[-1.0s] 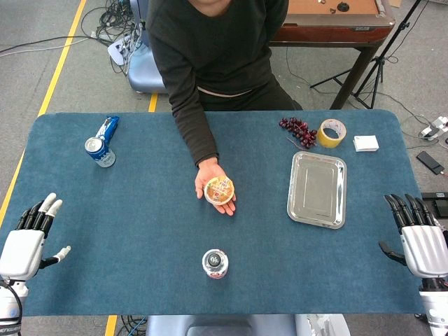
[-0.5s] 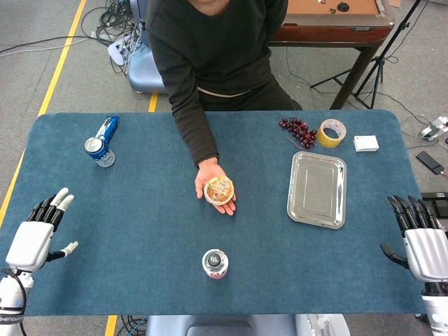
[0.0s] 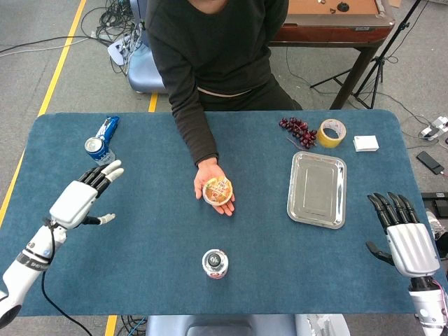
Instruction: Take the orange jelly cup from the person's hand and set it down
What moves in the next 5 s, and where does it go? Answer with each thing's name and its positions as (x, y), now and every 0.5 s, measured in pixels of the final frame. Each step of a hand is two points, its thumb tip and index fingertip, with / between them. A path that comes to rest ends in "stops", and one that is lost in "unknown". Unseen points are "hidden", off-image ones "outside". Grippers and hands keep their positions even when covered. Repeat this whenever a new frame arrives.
orange jelly cup: (218, 190) (218, 190) (219, 190) (220, 191) (220, 191) (221, 193) (202, 188) (170, 195) (166, 195) stops
left robot hand: (114, 216)/(123, 170) (164, 205)/(186, 166) (192, 204)/(221, 170) (208, 207)/(239, 176) (213, 207)/(243, 177) (215, 208)/(238, 183) (197, 203)/(216, 177) (167, 211)/(184, 186) (165, 212)/(186, 178) (147, 202)/(158, 160) (88, 224)/(79, 178)
right robot hand: (367, 243)/(369, 196) (363, 240)/(363, 194) (365, 239)/(365, 192) (370, 240)/(372, 193) (375, 241)/(379, 194) (376, 242)/(381, 194) (375, 241)/(380, 194) (372, 242)/(374, 194) (377, 243)/(381, 196) (378, 242)/(382, 194) (371, 244)/(374, 196)
person's hand: (198, 198)/(222, 213) (199, 201)/(222, 213) (200, 202)/(223, 213) (200, 201)/(223, 213) (201, 200)/(223, 213) (201, 199)/(223, 213) (200, 196)/(223, 211) (208, 196)/(224, 211) stops

